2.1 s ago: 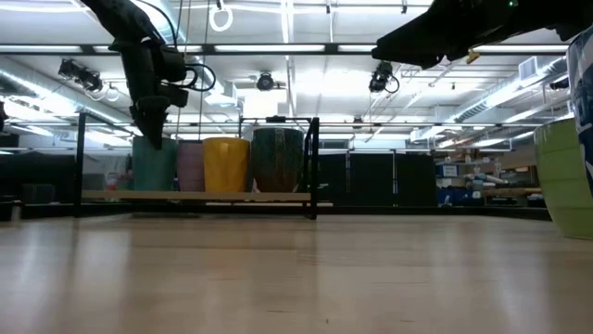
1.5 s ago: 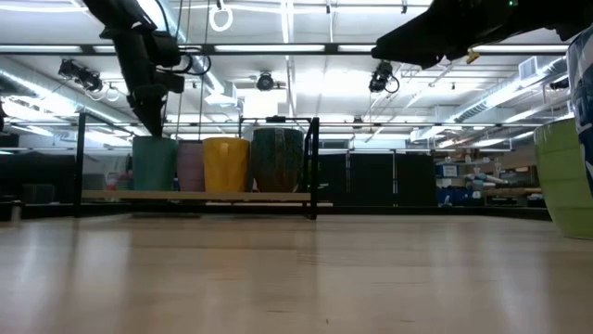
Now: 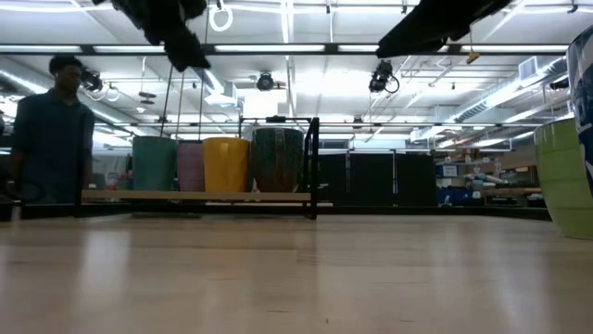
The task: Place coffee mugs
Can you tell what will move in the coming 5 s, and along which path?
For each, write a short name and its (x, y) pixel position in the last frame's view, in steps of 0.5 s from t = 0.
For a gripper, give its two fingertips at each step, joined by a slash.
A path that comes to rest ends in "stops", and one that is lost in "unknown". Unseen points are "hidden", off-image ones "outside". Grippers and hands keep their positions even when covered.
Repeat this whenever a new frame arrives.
light green and white mug: (587, 177) (587, 177) (587, 177) (587, 177) (588, 177) (589, 177) (591, 175) (572, 172) (518, 168) (522, 166) (547, 168)
robot's left gripper: (211, 69)/(204, 56) (216, 108)/(209, 97) (216, 107)/(210, 94) (213, 105)/(207, 91) (210, 104)/(204, 88) (208, 106)/(202, 90) (201, 112)/(195, 95) (201, 112)/(197, 96) (203, 115)/(200, 99) (199, 118)/(194, 104) (199, 118)/(195, 104)
robot's right gripper: (380, 47)/(377, 54) (412, 57)/(408, 66) (506, 96)/(490, 105) (536, 105)/(511, 111) (548, 111)/(510, 117) (556, 134)/(522, 139) (547, 137)/(540, 138) (524, 141)/(521, 141) (480, 150)/(480, 150) (487, 147)/(487, 147) (526, 139)/(526, 139)

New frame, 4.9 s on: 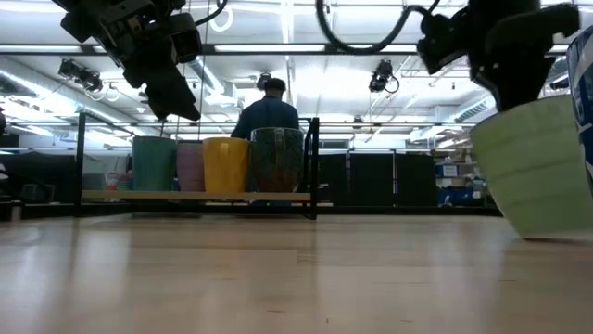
light green and white mug: (543, 167) (564, 172) (569, 173) (570, 173) (570, 173) (570, 173) (568, 173) (562, 173) (467, 168) (395, 158) (326, 156)
robot's left gripper: (199, 118)/(194, 104) (199, 113)/(193, 97) (224, 85)/(218, 69) (246, 93)/(240, 77) (249, 93)/(244, 79) (250, 93)/(244, 80) (247, 96)/(241, 83) (243, 100)/(236, 87) (239, 89)/(233, 76) (224, 99)/(219, 87) (214, 101)/(207, 88)
robot's right gripper: (517, 140)/(517, 140) (552, 135)/(551, 135) (548, 99)/(540, 102) outside outside outside outside outside (518, 166)/(515, 166) (441, 166)/(439, 167) (363, 165)/(363, 167)

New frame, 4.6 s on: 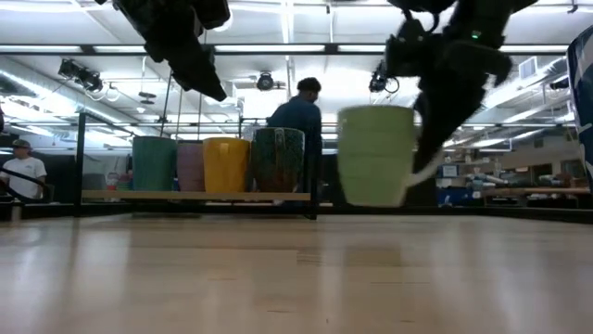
light green and white mug: (383, 156) (312, 156) (259, 166) (242, 181) (245, 181) (245, 181) (245, 181) (241, 181) (231, 180) stops
robot's left gripper: (224, 98)/(218, 85) (210, 104)/(203, 91) (171, 103)/(165, 91) (162, 102)/(157, 91) (155, 107)/(151, 96) (166, 102)/(165, 91) (171, 94)/(171, 82) (163, 92)/(164, 79) (163, 92)/(164, 78) (177, 79)/(171, 58) (168, 103)/(160, 73)
robot's right gripper: (420, 161)/(419, 162) (349, 168)/(349, 169) (281, 170)/(282, 170) (277, 176)/(278, 176) (279, 158)/(282, 161) (331, 134)/(330, 137) (310, 156)/(318, 154) (289, 176)/(298, 175) (264, 153)/(274, 159) (295, 129)/(299, 133) (344, 123)/(347, 121)

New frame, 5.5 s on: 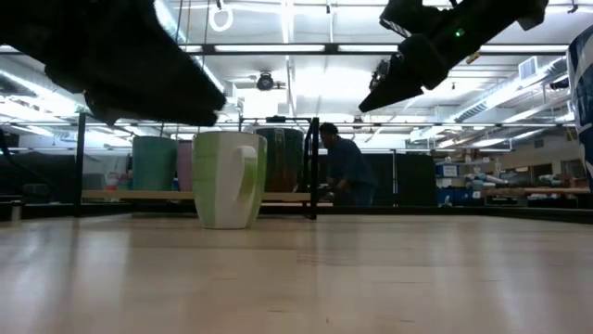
light green and white mug: (230, 180) (230, 180) (230, 180) (230, 180) (230, 180) (221, 180) (209, 175) (189, 149) (206, 97) (256, 29) (263, 6)
robot's left gripper: (217, 120)/(224, 104) (242, 139)/(262, 132) (244, 174)/(265, 169) (236, 187)/(256, 183) (243, 171)/(264, 169) (258, 170)/(272, 168) (251, 169)/(254, 168) (222, 144)/(224, 143) (210, 92)/(212, 91) outside outside
robot's right gripper: (360, 109)/(362, 108) (363, 108)/(362, 107) (371, 87)/(368, 88) (372, 86)/(369, 88) (374, 92)/(371, 93) (374, 91)/(370, 92) (375, 91)/(371, 92) (375, 91)/(370, 92) (374, 89)/(370, 90) (389, 59)/(385, 63) (399, 49)/(392, 56)

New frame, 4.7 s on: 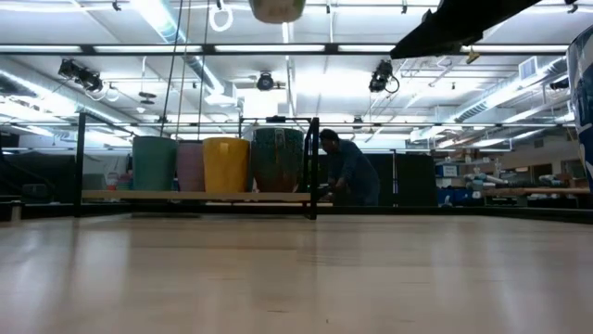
light green and white mug: (278, 3) (253, 7) (244, 37) (207, 81) (179, 106) (161, 129) (162, 137) (169, 142) (176, 148) (174, 152) (173, 157)
robot's left gripper: outside outside outside (211, 59)/(211, 57) (173, 70)/(172, 68) (155, 129)/(155, 128) (170, 132)/(170, 131) (180, 136)/(180, 135) (182, 134)/(182, 133) (181, 146)/(181, 145) (184, 149)/(184, 148)
robot's right gripper: (397, 50)/(391, 56) (402, 47)/(394, 55) (403, 48)/(395, 56) (403, 48)/(395, 56) (401, 45)/(392, 51) (395, 44)/(387, 50) (388, 32)/(382, 39) (388, 32)/(382, 39) (388, 29)/(381, 37) stops

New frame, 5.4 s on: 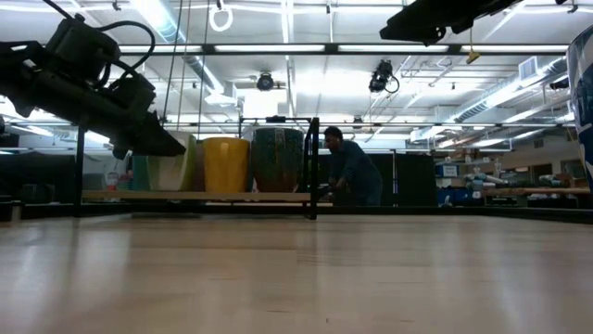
robot's left gripper: (183, 153)/(185, 151) (183, 153)/(187, 149) (181, 150)/(185, 146) (165, 137)/(169, 133) (149, 103)/(157, 100) (149, 126)/(158, 125) (147, 145)/(157, 143) (145, 151)/(157, 149) (146, 151)/(157, 149) (151, 150)/(155, 149) (161, 148)/(162, 148)

